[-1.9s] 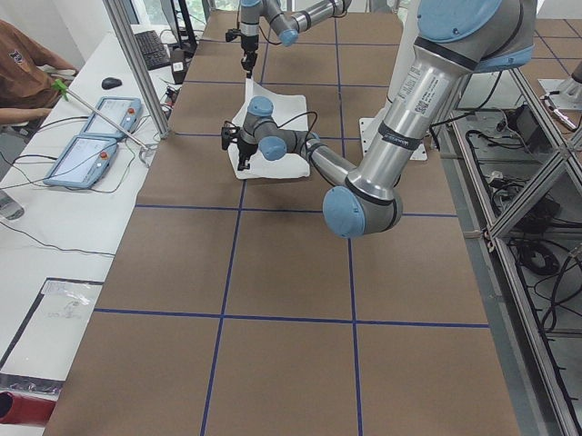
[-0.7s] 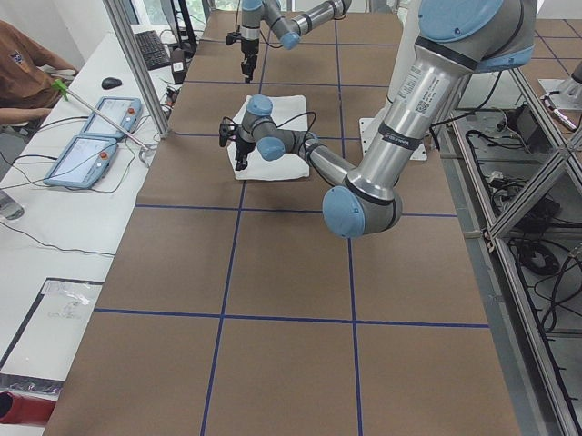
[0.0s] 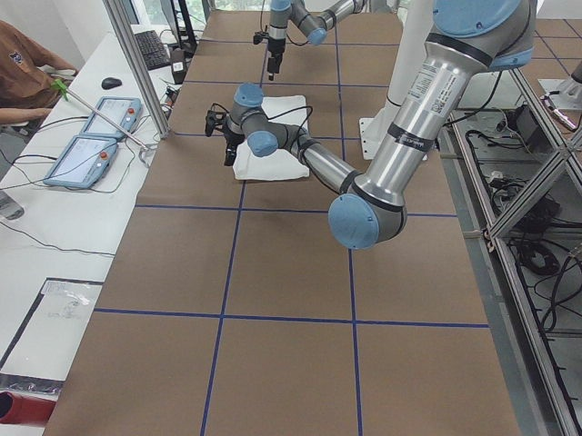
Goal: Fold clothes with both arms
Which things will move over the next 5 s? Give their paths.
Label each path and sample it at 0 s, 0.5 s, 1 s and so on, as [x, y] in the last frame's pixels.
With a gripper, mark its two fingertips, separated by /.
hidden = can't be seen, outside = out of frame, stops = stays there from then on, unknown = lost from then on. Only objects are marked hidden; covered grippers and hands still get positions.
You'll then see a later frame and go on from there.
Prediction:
white cloth: [271, 137] [271, 137] [271, 137] [272, 137] [275, 134] [291, 125] [307, 115] [320, 106] stops
robot's left gripper: [227, 165]/[229, 145] [229, 159]/[231, 139] [229, 159]/[232, 138] [229, 160]/[231, 139] [228, 161]/[231, 140] [228, 162]/[231, 141] [229, 162]/[231, 141] [229, 162]/[231, 141] [232, 159]/[235, 139] [268, 146]/[266, 126] [306, 143]/[300, 126]
robot's right gripper: [271, 81]/[276, 74] [292, 97]/[297, 89] [299, 104]/[303, 96] [300, 103]/[302, 99] [302, 99]/[302, 98] [310, 87]/[310, 87] [339, 79]/[339, 79] [371, 81]/[371, 81] [364, 85]/[364, 78] [318, 73]/[322, 67] [296, 69]/[302, 63]

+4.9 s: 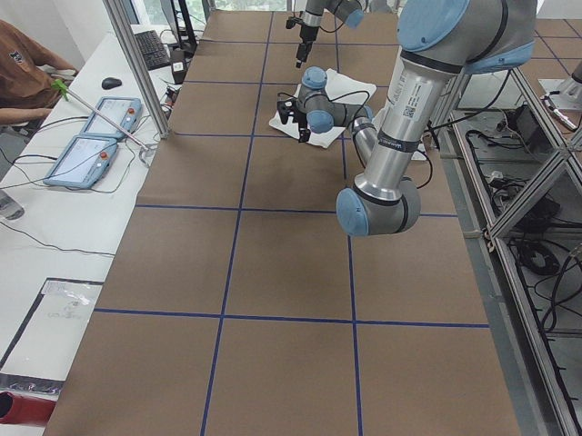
white cloth: [322, 107] [322, 107] [322, 107] [322, 107] [322, 107] [319, 109] [316, 112] [312, 114] [301, 120] [285, 128] [276, 131]
robot's left gripper: [301, 142]/[296, 124] [325, 148]/[317, 132] [327, 148]/[319, 133] [323, 148]/[318, 137] [323, 149]/[318, 139] [323, 147]/[319, 139] [321, 145]/[321, 144] [304, 145]/[304, 144] [271, 146]/[271, 146] [241, 147]/[241, 147] [213, 149]/[213, 149]

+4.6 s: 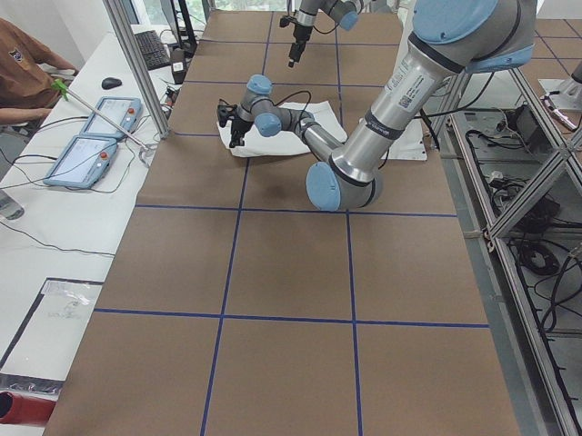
white cloth: [281, 130] [274, 132] [268, 134] [263, 135] stops
robot's left gripper: [231, 147]/[231, 147] [208, 148]/[208, 147] [201, 146]/[202, 141] [194, 151]/[198, 133] [211, 158]/[217, 139] [216, 154]/[222, 136] stops
robot's right gripper: [291, 67]/[297, 62] [291, 67]/[297, 62] [290, 68]/[296, 63] [287, 79]/[293, 72] [298, 96]/[299, 85] [309, 118]/[308, 105] [314, 122]/[311, 107] stops

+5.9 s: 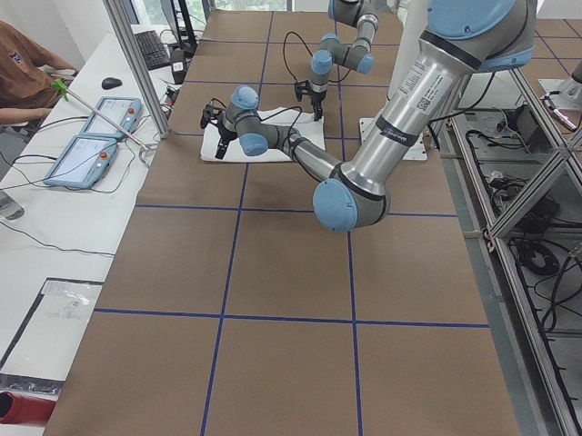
robot's right gripper: [317, 120]/[314, 105] [315, 111]/[313, 96] [316, 107]/[313, 92] [313, 108]/[309, 94] [299, 115]/[296, 101] [292, 120]/[290, 105] [293, 120]/[291, 105] [293, 118]/[290, 103] [292, 107]/[289, 92] [291, 104]/[288, 90] [284, 115]/[281, 101]

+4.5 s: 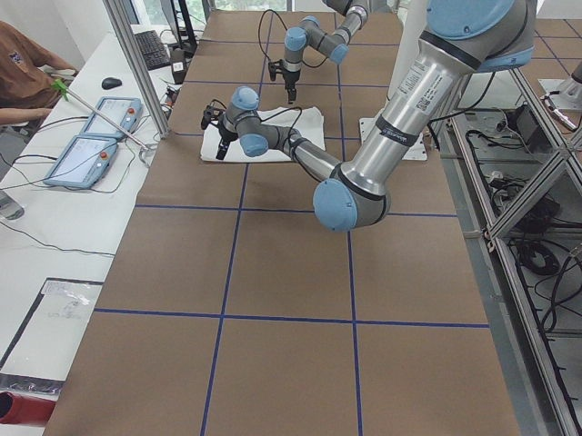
robot's left gripper: [218, 158]/[224, 140] [218, 159]/[224, 141] [218, 160]/[224, 141] [218, 160]/[224, 141] [218, 160]/[224, 141] [218, 160]/[224, 141] [218, 159]/[224, 141] [218, 159]/[224, 140] [223, 157]/[229, 138] [260, 154]/[260, 133] [302, 161]/[297, 141]
robot's right gripper: [291, 104]/[287, 90] [284, 115]/[281, 101] [285, 119]/[282, 104] [286, 120]/[283, 105] [286, 120]/[283, 105] [287, 119]/[284, 105] [287, 113]/[285, 99] [289, 103]/[286, 90] [289, 94]/[286, 82] [294, 87]/[293, 76] [295, 85]/[296, 75]

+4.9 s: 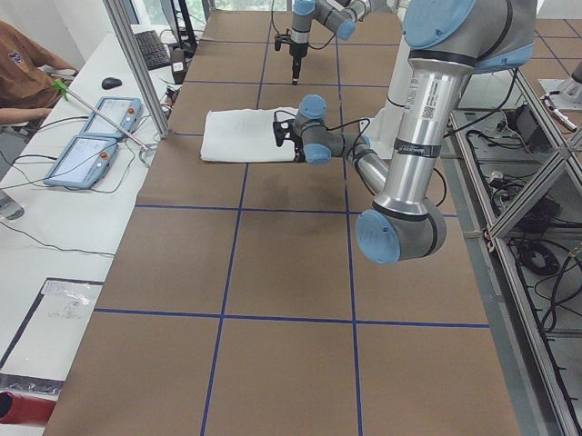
robot's left gripper: [296, 160]/[292, 139] [323, 163]/[317, 145] [327, 160]/[320, 142] [325, 159]/[319, 143] [324, 159]/[319, 147] [323, 157]/[320, 149] [320, 158]/[317, 149] [320, 157]/[317, 150] [317, 152]/[317, 152] stops
robot's right gripper: [295, 85]/[295, 75] [296, 86]/[297, 76] [297, 87]/[297, 76] [297, 87]/[297, 77] [297, 87]/[297, 77] [297, 87]/[297, 77] [297, 87]/[298, 77] [297, 88]/[298, 77] [299, 90]/[301, 79] [308, 99]/[314, 90] [308, 108]/[318, 99]

